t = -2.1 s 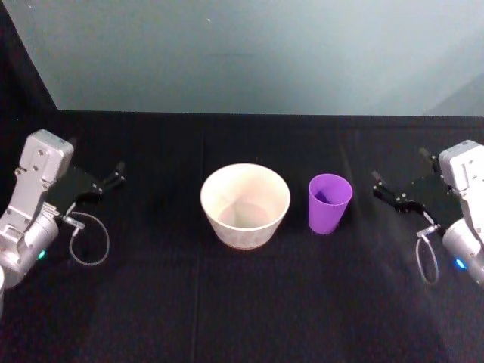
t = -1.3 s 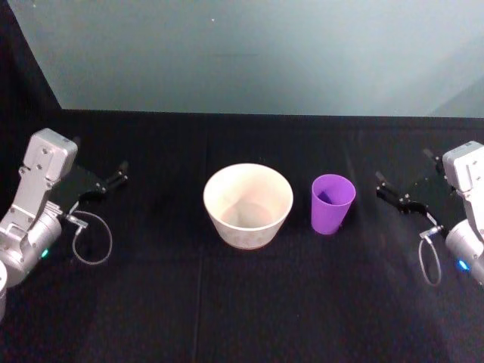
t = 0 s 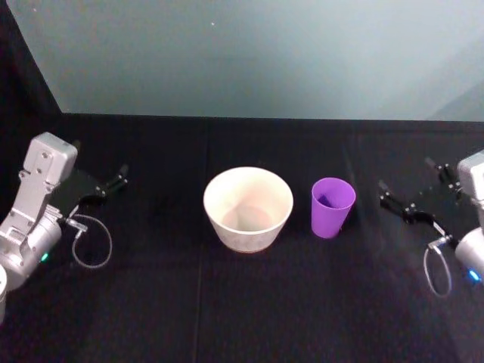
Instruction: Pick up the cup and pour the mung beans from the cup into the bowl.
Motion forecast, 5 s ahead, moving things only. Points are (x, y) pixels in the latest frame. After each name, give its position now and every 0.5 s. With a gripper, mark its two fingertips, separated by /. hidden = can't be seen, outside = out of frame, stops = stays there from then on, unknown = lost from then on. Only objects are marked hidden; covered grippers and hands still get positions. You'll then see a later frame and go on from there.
purple cup: (330, 204) (330, 204) (330, 204) (330, 204) (330, 204) (330, 204) (330, 204) (330, 206) (340, 188) (350, 170) (364, 145)
robot's right gripper: (378, 182)/(422, 159) (374, 204)/(415, 177) (345, 230)/(381, 202) (324, 231)/(359, 203) (312, 215)/(347, 189) (309, 205)/(344, 180) (306, 204)/(341, 180) (308, 202)/(338, 181) (310, 200)/(336, 182) (327, 171)/(355, 150) (342, 138)/(373, 116)

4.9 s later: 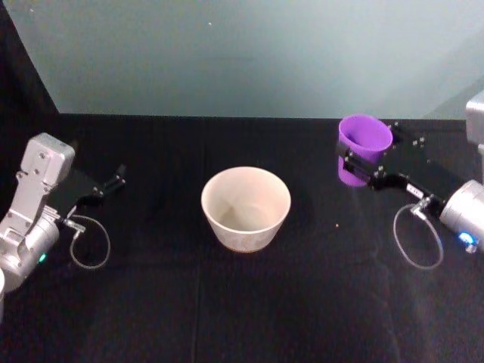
purple cup: (362, 148) (371, 133) (375, 127) (374, 127) (374, 127) (374, 128) stops
robot's right gripper: (340, 143)/(370, 121) (347, 124)/(378, 103) stops

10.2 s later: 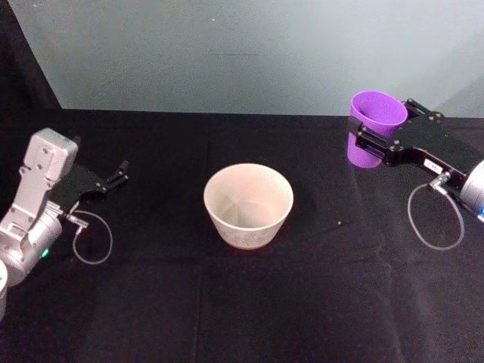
purple cup: (374, 127) (372, 130) (365, 126) (345, 133) (325, 140) (314, 144) (307, 148) (303, 150) (301, 152) (299, 153) (297, 155)
mung beans: hidden hidden hidden hidden (327, 150) (321, 151) (312, 153) (304, 157) (296, 164) (281, 180) (266, 197)
robot's right gripper: (349, 123)/(379, 102) (349, 123)/(379, 102) (342, 118)/(372, 97) (307, 118)/(335, 95) (303, 147)/(327, 117) (300, 156)/(317, 121) (292, 162)/(301, 128) (285, 168)/(289, 136) (283, 169)/(281, 141) (279, 172)/(274, 147) (278, 173)/(271, 150)

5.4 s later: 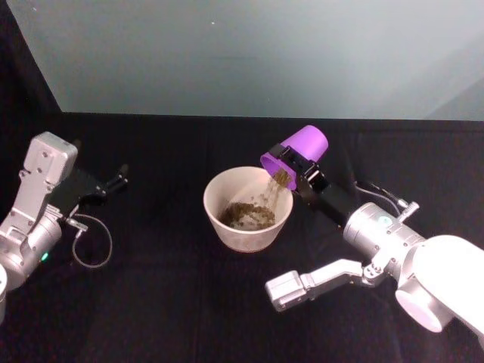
purple cup: (296, 156) (294, 153) (295, 149) (307, 139) (327, 128) (337, 127) (337, 130) (342, 140) (349, 155) (345, 185) (344, 199)
mung beans: (254, 209) (249, 212) (245, 215) stops
robot's right gripper: (277, 174)/(268, 152) (277, 170)/(265, 154) (277, 167)/(263, 154) (290, 153)/(287, 129) (311, 140)/(332, 107) (318, 134)/(346, 109) (317, 133)/(346, 109) (317, 130)/(346, 107) (332, 145)/(358, 126) (327, 181)/(351, 160) (328, 201)/(351, 182)

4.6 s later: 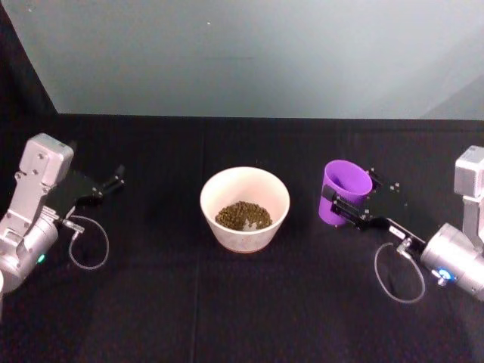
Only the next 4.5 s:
purple cup: (343, 191) (345, 201) (345, 207) stops
robot's right gripper: (327, 187)/(350, 167) (329, 202)/(352, 183) (327, 206)/(350, 185) (326, 206)/(350, 186) (323, 209)/(353, 183) (323, 210)/(355, 182) (329, 198)/(362, 171) (363, 154)/(405, 133) (422, 129)/(477, 124) (421, 136)/(476, 131)

